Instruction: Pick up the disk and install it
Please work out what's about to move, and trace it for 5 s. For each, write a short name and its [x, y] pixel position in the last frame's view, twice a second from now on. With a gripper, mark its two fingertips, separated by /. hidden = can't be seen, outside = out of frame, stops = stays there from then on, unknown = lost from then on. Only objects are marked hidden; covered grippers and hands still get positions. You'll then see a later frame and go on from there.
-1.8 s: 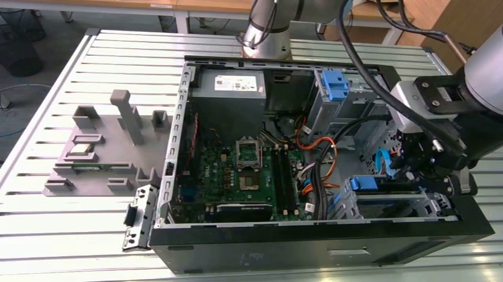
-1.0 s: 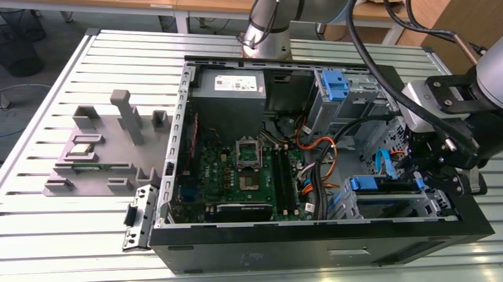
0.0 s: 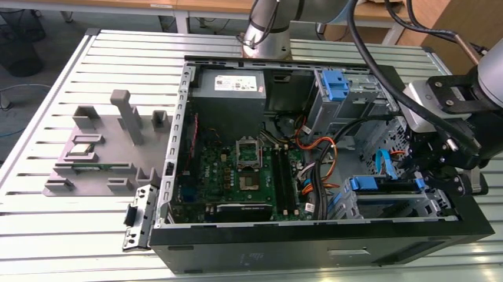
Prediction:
black SATA power connector: [404, 170] [406, 169] [408, 168] [409, 168] [409, 168] [409, 164] [409, 162] [410, 159] [412, 157] stops
gripper: [407, 167]/[411, 176] [408, 166]/[412, 175] [410, 164]/[413, 173] [411, 163]/[415, 172] [411, 162]/[415, 171] [410, 159]/[413, 168] [409, 156]/[413, 164] [410, 153]/[414, 161] [411, 150]/[414, 158] [414, 149]/[417, 157] [416, 149]/[420, 157]

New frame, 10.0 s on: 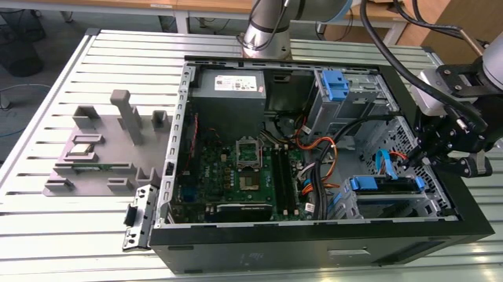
black SATA power connector: [409, 161] [409, 163] [408, 165] [407, 167] [406, 169] [406, 171] stops
gripper: [416, 159]/[418, 162] [416, 159]/[418, 163] [416, 163]/[418, 167] [416, 166]/[418, 170] [415, 167]/[417, 171] [415, 170]/[417, 174] [414, 173]/[416, 177] stops

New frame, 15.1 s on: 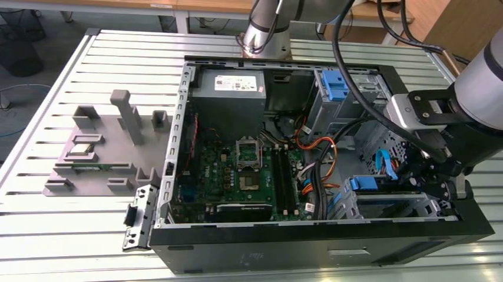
gripper: [405, 174]/[409, 182] [405, 174]/[409, 182] [405, 174]/[408, 183] [405, 174]/[408, 183] [405, 175]/[408, 184] [405, 175]/[408, 184] [403, 171]/[410, 188] [405, 169]/[412, 186] [409, 164]/[416, 182] [408, 161]/[415, 178] [406, 156]/[412, 173]

